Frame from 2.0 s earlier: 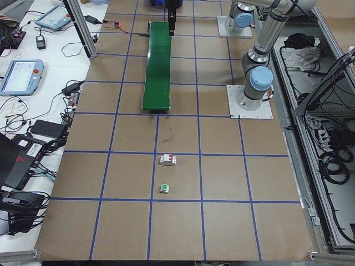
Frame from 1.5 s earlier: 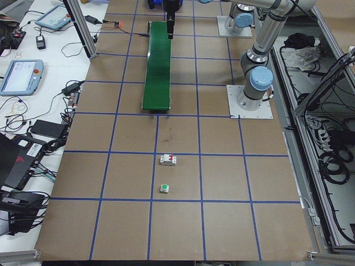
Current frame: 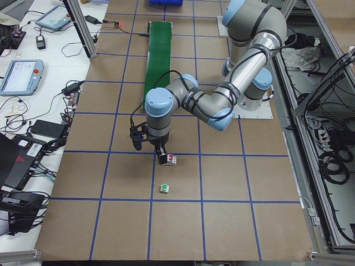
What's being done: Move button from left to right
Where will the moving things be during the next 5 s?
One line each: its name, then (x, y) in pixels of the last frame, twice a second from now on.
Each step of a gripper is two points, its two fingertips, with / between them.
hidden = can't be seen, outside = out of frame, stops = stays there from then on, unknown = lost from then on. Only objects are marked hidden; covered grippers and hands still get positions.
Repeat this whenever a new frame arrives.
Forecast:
green push button: (164, 188) (164, 188) (164, 188) (164, 188) hidden hidden (162, 190) (159, 180) (156, 170) (154, 153) (153, 124)
left gripper: (163, 164)/(161, 157) (162, 176)/(161, 168) (161, 187)/(161, 180) (161, 197)/(161, 189) (163, 201)/(163, 192) (163, 201)/(163, 193) (162, 197)/(162, 191) (159, 186)/(159, 181) (156, 175)/(156, 170) (154, 157)/(153, 153) (154, 127)/(153, 123)

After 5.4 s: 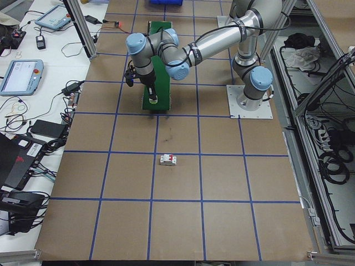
green push button: (153, 100) (155, 96) (156, 92) (156, 90) (155, 87) (155, 82) (156, 76) (156, 69) (156, 63) (156, 58) (157, 52)
left gripper: (154, 101)/(153, 98) (155, 97)/(154, 93) (156, 93)/(155, 90) (156, 93)/(155, 89) (155, 92)/(154, 87) (153, 82)/(152, 77) (149, 64)/(149, 59) (145, 46)/(145, 41) (146, 44)/(146, 39) stops

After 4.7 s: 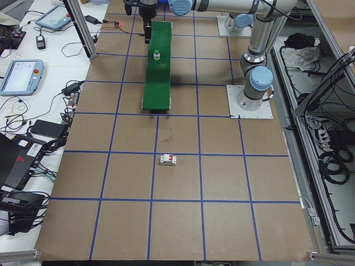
green push button: (156, 55) (157, 50) (158, 44) (158, 39) (158, 35) hidden hidden hidden hidden hidden hidden
right gripper: outside outside (158, 21)/(158, 17) (158, 26)/(158, 22) (158, 30)/(158, 27) outside outside outside outside outside outside

